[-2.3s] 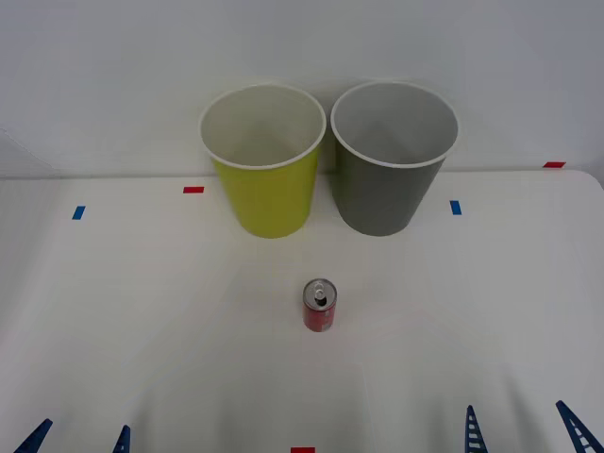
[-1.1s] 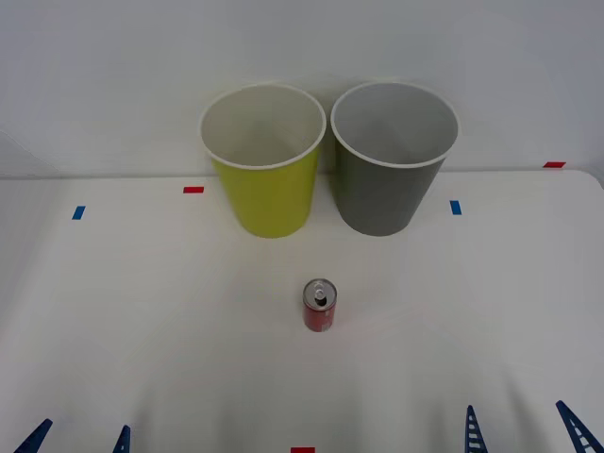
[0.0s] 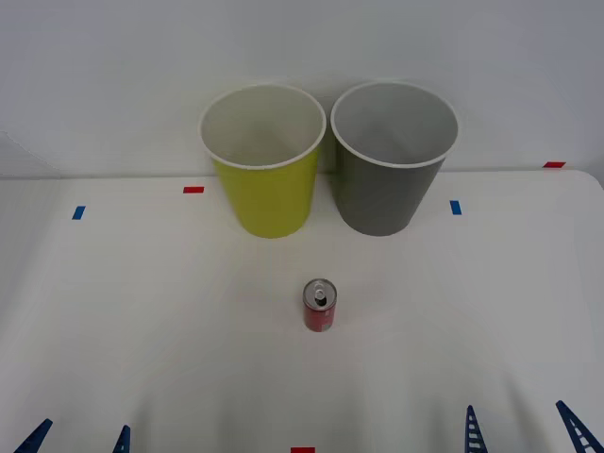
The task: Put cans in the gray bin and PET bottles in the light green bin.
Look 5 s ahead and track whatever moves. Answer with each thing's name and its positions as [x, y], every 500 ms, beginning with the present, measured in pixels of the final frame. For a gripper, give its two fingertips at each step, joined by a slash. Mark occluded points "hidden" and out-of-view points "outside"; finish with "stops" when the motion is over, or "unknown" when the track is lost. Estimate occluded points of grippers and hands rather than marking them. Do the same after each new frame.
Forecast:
robot's right gripper: [474, 409]/[556, 404] [474, 409]/[556, 404] [474, 409]/[556, 404] [461, 419]/[540, 412] [409, 420]/[478, 394] [355, 394]/[417, 359] [307, 354]/[365, 320] [295, 338]/[352, 307] [288, 318]/[345, 289] [289, 307]/[343, 279] [300, 297]/[336, 280]

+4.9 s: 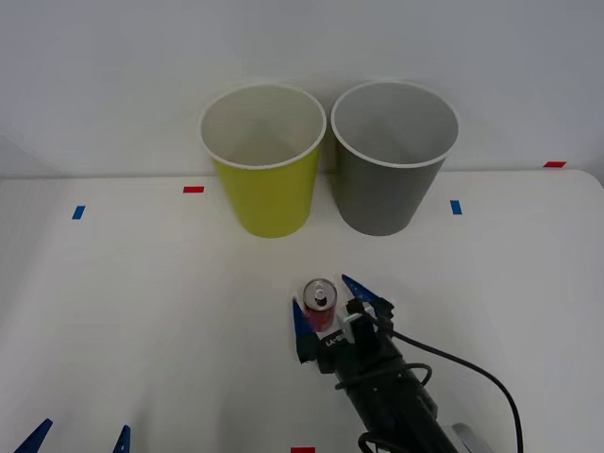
red soda can: [319, 305] [327, 295] [338, 282] [370, 235] [411, 157] [414, 99] [408, 75] [403, 59] [402, 61] hidden hidden
robot's right gripper: [297, 298]/[339, 278] [317, 290]/[318, 290] [329, 272]/[330, 272] [358, 229]/[359, 229] [400, 141]/[401, 140] [402, 84]/[404, 83] [389, 37]/[390, 37] [395, 39]/[396, 39] [373, 44]/[408, 36] [350, 65]/[416, 50] [378, 160]/[445, 140]

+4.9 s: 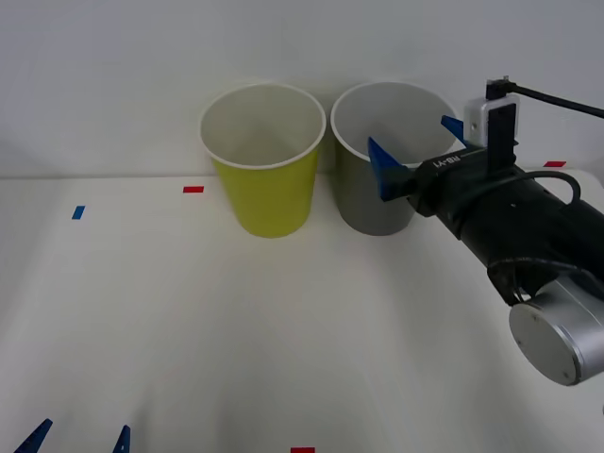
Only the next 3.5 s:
robot's right gripper: [371, 137]/[439, 117] [392, 202]/[459, 183] [391, 225]/[460, 207] [408, 271]/[475, 259] [431, 334]/[500, 322] [450, 396]/[526, 385] [459, 406]/[537, 399] [459, 406]/[537, 399]

